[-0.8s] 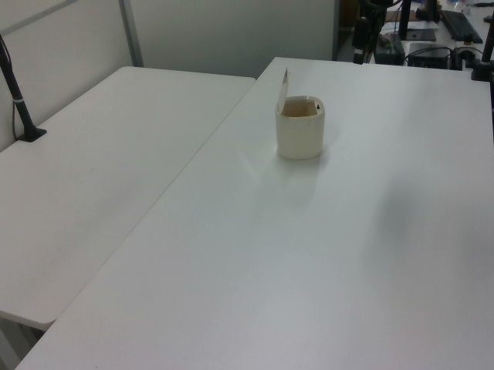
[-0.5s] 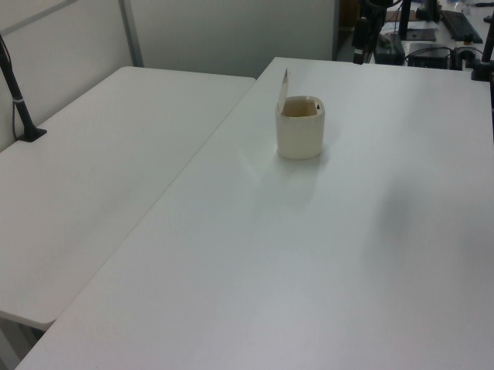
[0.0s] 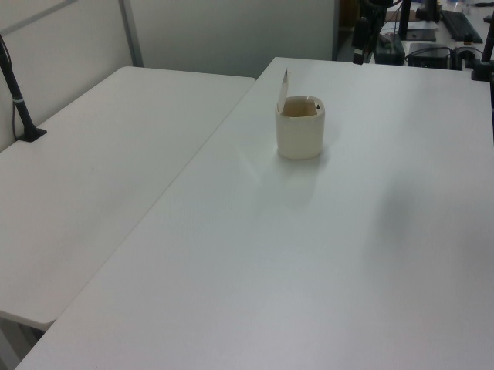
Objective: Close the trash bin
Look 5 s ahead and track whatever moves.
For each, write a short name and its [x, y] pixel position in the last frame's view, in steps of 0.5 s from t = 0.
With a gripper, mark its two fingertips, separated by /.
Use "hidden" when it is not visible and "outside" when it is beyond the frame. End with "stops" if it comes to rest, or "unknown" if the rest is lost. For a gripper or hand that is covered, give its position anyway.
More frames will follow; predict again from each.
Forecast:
cream trash bin lid: [283, 91] [283, 91] [283, 91] [283, 91] [283, 91] [283, 91] [283, 91] [284, 91] [288, 92] [294, 98] [298, 104]
gripper: [370, 50]/[358, 64] [370, 50]/[358, 64] [366, 53]/[354, 67] [336, 52]/[323, 65] [302, 50]/[290, 52] [280, 55]/[280, 55] [279, 66]/[279, 66] [281, 68]/[280, 68] [287, 78]/[287, 78] [300, 87]/[300, 87] [310, 103]/[309, 103]

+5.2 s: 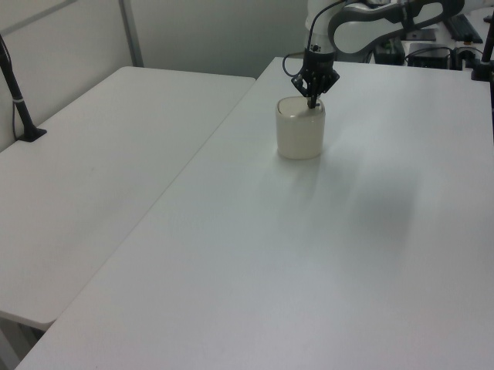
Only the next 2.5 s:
gripper: [312, 106]/[311, 106] [312, 107]/[312, 107] [320, 84]/[320, 84] [366, 47]/[358, 49] [394, 41]/[374, 52] [386, 42]/[375, 55]

